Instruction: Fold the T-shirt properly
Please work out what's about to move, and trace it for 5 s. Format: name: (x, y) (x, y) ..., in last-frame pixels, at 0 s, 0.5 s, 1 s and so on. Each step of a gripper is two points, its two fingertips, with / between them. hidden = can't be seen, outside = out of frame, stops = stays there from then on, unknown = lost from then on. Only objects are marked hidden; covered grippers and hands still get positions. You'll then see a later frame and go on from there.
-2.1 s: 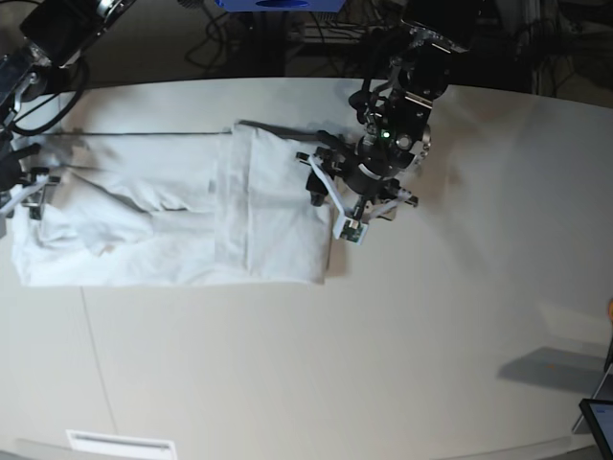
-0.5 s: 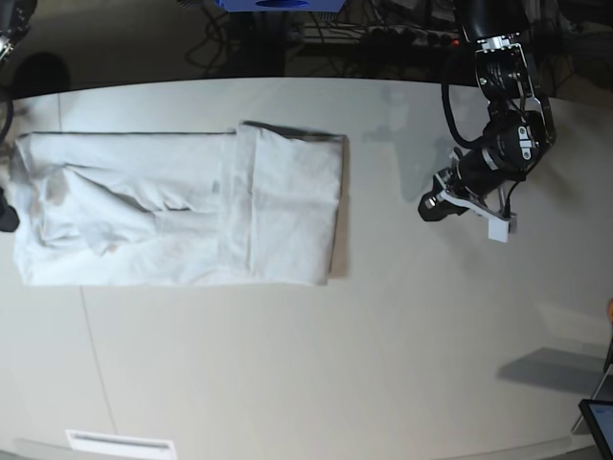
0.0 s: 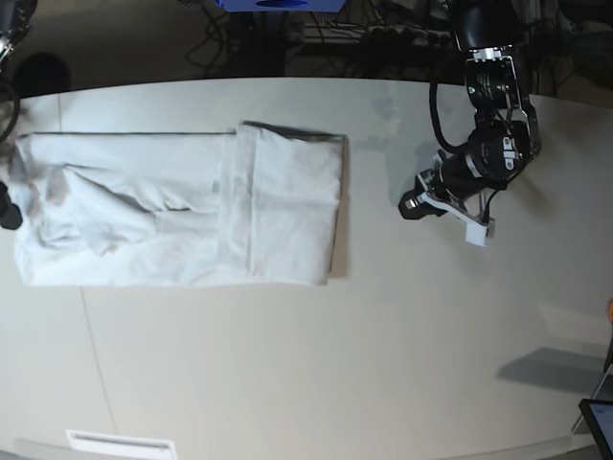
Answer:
white T-shirt: (179, 207) (179, 207) (180, 206) (181, 205) (177, 204) (154, 203) (142, 204) (152, 204) (164, 204) (181, 205) (185, 206)
robot's left gripper: (402, 208)/(402, 208) (377, 217)/(377, 217) (363, 230)/(363, 230) (327, 228)/(327, 228) (310, 215)/(310, 215) (294, 216)/(294, 216) (275, 221)/(275, 221) (270, 228)/(270, 228) stops
robot's right gripper: (23, 223)/(8, 206) (44, 229)/(28, 214) (63, 218)/(46, 206) (75, 210)/(67, 205) (75, 205)/(73, 205) (45, 226)/(42, 226) (36, 239)/(33, 240) (68, 234)/(64, 235) (105, 232)/(101, 234) (154, 222)/(151, 224) (172, 221)/(168, 222)

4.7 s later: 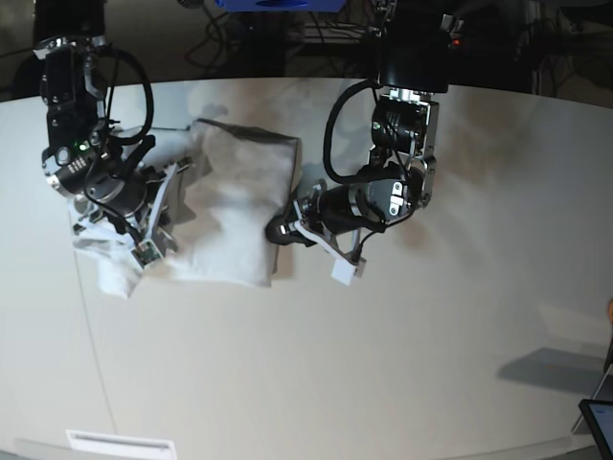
white T-shirt: (186, 206) (184, 206) (175, 205) (181, 204) (177, 207) (196, 209) stops
robot's left gripper: (267, 230)/(267, 230) (266, 230)/(266, 230) (265, 229)/(265, 229) (269, 225)/(269, 226) (269, 225)/(269, 225) (266, 228)/(266, 228) (274, 230)/(274, 230) (278, 232)/(278, 232) (336, 244)/(336, 244) (355, 252)/(354, 252) (354, 246)/(354, 246)
robot's right gripper: (169, 217)/(165, 219) (158, 225)/(154, 225) (123, 229)/(119, 228) (148, 232)/(144, 231) (143, 252)/(139, 252) (195, 227)/(191, 227) (200, 227)/(186, 223) (243, 228)/(223, 222) (262, 253)/(242, 246) (145, 294)/(142, 291) (140, 257)/(140, 256)

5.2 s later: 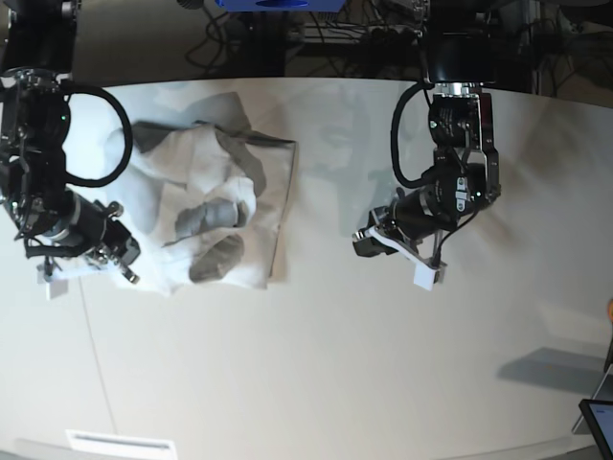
white T-shirt: (198, 210) (198, 211) (198, 212) (198, 212) (198, 212) (206, 199) (214, 187) (219, 179) stops
robot's left gripper: (354, 243)/(354, 243) (354, 243)/(354, 243) (354, 243)/(354, 243) (367, 246)/(367, 246) (380, 235)/(380, 235) (381, 235)/(381, 235) (381, 235)/(381, 235) (387, 232)/(387, 232) (397, 214)/(397, 214) (424, 219)/(424, 219) (450, 215)/(449, 215)
robot's right gripper: (138, 257)/(137, 256) (205, 241)/(204, 240) (252, 239)/(251, 238) (276, 231)/(275, 230) (189, 214)/(188, 213) (161, 193)/(161, 193) (251, 130)/(250, 130) (243, 159)/(243, 159) (290, 168)/(289, 168) (243, 203)/(243, 203) (209, 245)/(209, 244)

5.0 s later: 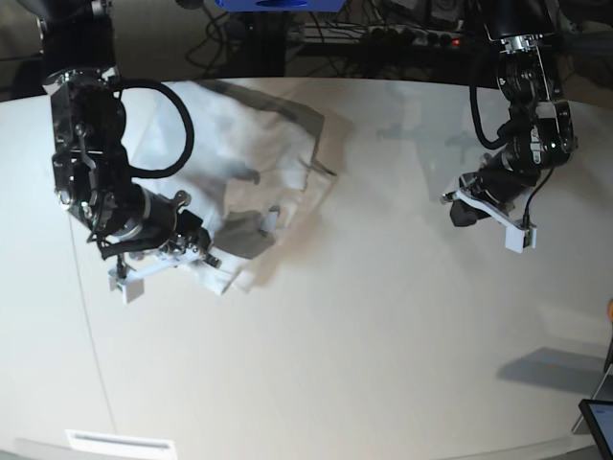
white T-shirt: (219, 179) (220, 183) (223, 183) (224, 183) (223, 184) (222, 184) (222, 184) (222, 184) (228, 196) (237, 210) (239, 213)
robot's left gripper: (450, 215)/(449, 215) (450, 208)/(450, 208) (450, 209)/(450, 209) (440, 207)/(440, 207) (323, 165)/(323, 165) (245, 169)/(245, 169) (241, 160)/(241, 160) (275, 155)/(275, 155) (294, 200)/(294, 200) (291, 284)/(291, 284) (295, 334)/(295, 334)
robot's right gripper: (209, 245)/(209, 244) (205, 266)/(204, 265) (221, 262)/(221, 261) (228, 280)/(227, 280) (102, 279)/(101, 278) (67, 239)/(66, 238) (61, 225)/(61, 225) (61, 227)/(60, 226) (61, 224)/(60, 224) (81, 227)/(80, 226) (86, 233)/(85, 232)

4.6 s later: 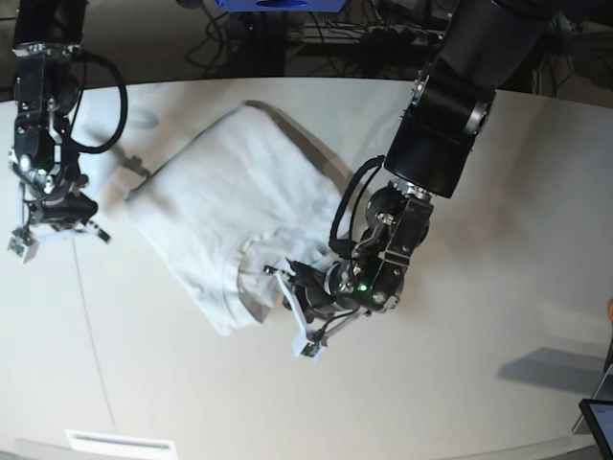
white T-shirt: (239, 213) (239, 213) (239, 213) (239, 213) (239, 213) (239, 213) (239, 213) (239, 213) (238, 216) (237, 226) (237, 235)
robot's left gripper: (287, 291)/(287, 291) (313, 310)/(313, 310) (308, 221)/(308, 220) (370, 241)/(370, 241) (477, 203)/(477, 203) (504, 177)/(504, 177) (499, 179)/(499, 179) stops
robot's right gripper: (79, 227)/(78, 227) (86, 237)/(85, 236) (84, 244)/(84, 243) (107, 275)/(106, 275) (181, 304)/(162, 313) (222, 315)/(192, 333) (237, 308)/(207, 323) (244, 310)/(214, 324) (241, 314)/(232, 318) (233, 316)/(231, 317) (198, 338)/(195, 339)

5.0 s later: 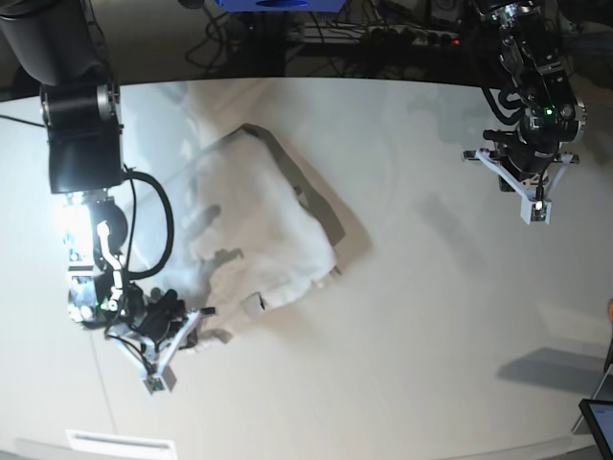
robot's left gripper: (499, 179)/(499, 179) (499, 179)/(498, 179) (491, 179)/(491, 179) (428, 228)/(425, 228) (424, 267)/(389, 273) (406, 272)/(363, 265) (360, 274)/(321, 263) (332, 273)/(293, 258) (324, 261)/(306, 255) (324, 265)/(319, 263) (316, 280)/(315, 279)
robot's right gripper: (198, 338)/(195, 339) (197, 330)/(193, 331) (179, 375)/(160, 374) (158, 314)/(139, 314) (153, 289)/(135, 289) (155, 287)/(137, 288) (157, 284)/(138, 284) (157, 282)/(139, 282) (157, 277)/(139, 277) stops

